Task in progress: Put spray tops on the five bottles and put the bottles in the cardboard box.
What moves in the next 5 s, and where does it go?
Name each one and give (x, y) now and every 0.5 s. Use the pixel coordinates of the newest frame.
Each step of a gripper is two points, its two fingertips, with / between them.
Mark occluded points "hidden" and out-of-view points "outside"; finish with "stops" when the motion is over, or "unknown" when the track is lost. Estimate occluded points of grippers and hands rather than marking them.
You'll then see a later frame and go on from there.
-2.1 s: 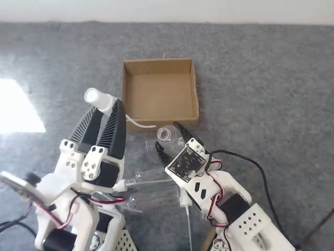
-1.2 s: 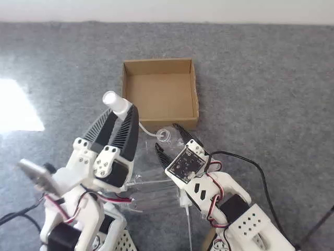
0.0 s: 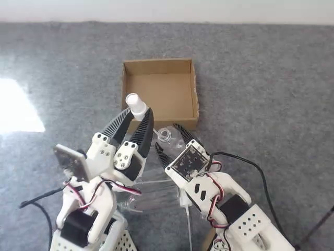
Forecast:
white spray top with dip tube: (139, 109) (150, 115) (159, 122) (164, 127) (164, 127) (167, 129) (171, 130) stops
left gripper: (134, 106)/(151, 108) (145, 110)/(160, 114) (153, 118)/(169, 123) (159, 123)/(174, 129) (159, 123)/(175, 129) (162, 125)/(179, 132) (164, 127)/(182, 137) (157, 126)/(176, 136) (150, 126)/(171, 135) (140, 124)/(161, 134) (118, 113)/(140, 116)

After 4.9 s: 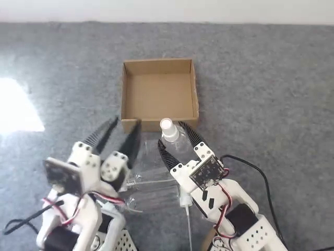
white spray top with dip tube: (170, 130) (170, 130) (170, 130) (177, 136) (181, 140) (179, 141) (180, 140) (181, 139) (184, 140) (194, 137) (200, 127)
clear plastic bottle: (175, 140) (175, 140) (175, 140) (175, 138) (174, 136) (174, 136) (175, 136) (176, 135) (181, 138) (190, 136) (194, 122)
left gripper: (118, 116)/(140, 120) (118, 101)/(139, 103) (136, 108)/(156, 111) (148, 114)/(167, 120) (150, 116)/(168, 122) (132, 110)/(152, 114) (91, 106)/(111, 105) (78, 112)/(97, 109) (83, 117)/(101, 115) stops
right gripper: (159, 140)/(178, 121) (159, 140)/(178, 121) (159, 140)/(178, 121) (159, 140)/(178, 121) (159, 140)/(178, 121) (159, 140)/(178, 121) (160, 139)/(180, 122) (162, 138)/(182, 121) (166, 139)/(186, 123) (175, 136)/(196, 119) (178, 123)/(200, 105)

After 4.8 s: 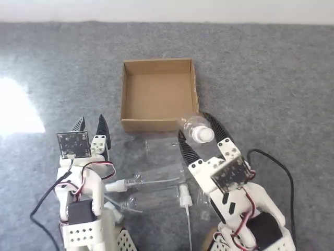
white spray top with dip tube: (201, 134) (198, 116) hidden hidden hidden hidden hidden hidden hidden hidden hidden
clear plastic bottle: (195, 129) (192, 112) (178, 95) (164, 77) (153, 68) hidden hidden hidden hidden hidden hidden
right gripper: (180, 129)/(200, 111) (175, 113)/(199, 95) (163, 98)/(185, 82) (150, 83)/(170, 69) (140, 74)/(161, 62) (135, 69)/(155, 58) (132, 67)/(152, 58) (130, 67)/(151, 58) (127, 66)/(149, 58) stops

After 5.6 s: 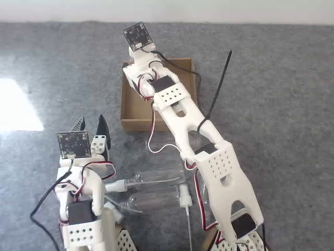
right gripper: (126, 65)/(149, 58) (129, 69)/(150, 60) (131, 72)/(152, 62) (129, 70)/(150, 60) (127, 67)/(148, 58) (125, 65)/(147, 56) (128, 78)/(148, 68) (127, 81)/(148, 70) (129, 85)/(152, 73) (132, 86)/(156, 75) (132, 93)/(156, 81)

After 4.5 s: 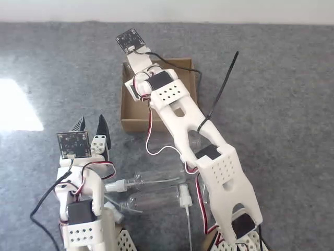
right gripper: (132, 86)/(156, 75) (132, 93)/(156, 81) (137, 98)/(160, 85) (142, 102)/(165, 89) (150, 108)/(173, 94) (163, 126)/(188, 111) (175, 140)/(201, 128) (184, 148)/(209, 139) (193, 155)/(218, 149) (198, 162)/(223, 158) (201, 167)/(225, 165)

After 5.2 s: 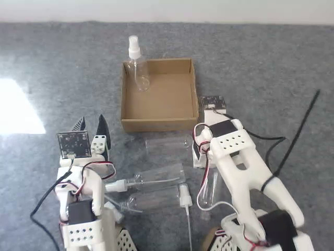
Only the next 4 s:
clear plastic bottle: (210, 188) (215, 190) (217, 181) (219, 170) (220, 158) (223, 141) (229, 137) (230, 139) (231, 141)
right gripper: (202, 169)/(226, 168) (204, 173)/(225, 171) (211, 164)/(230, 166) (218, 152)/(236, 159) (225, 140)/(241, 152) (237, 126)/(246, 143) (246, 126)/(251, 145) (249, 127)/(253, 149) (251, 128)/(255, 153)

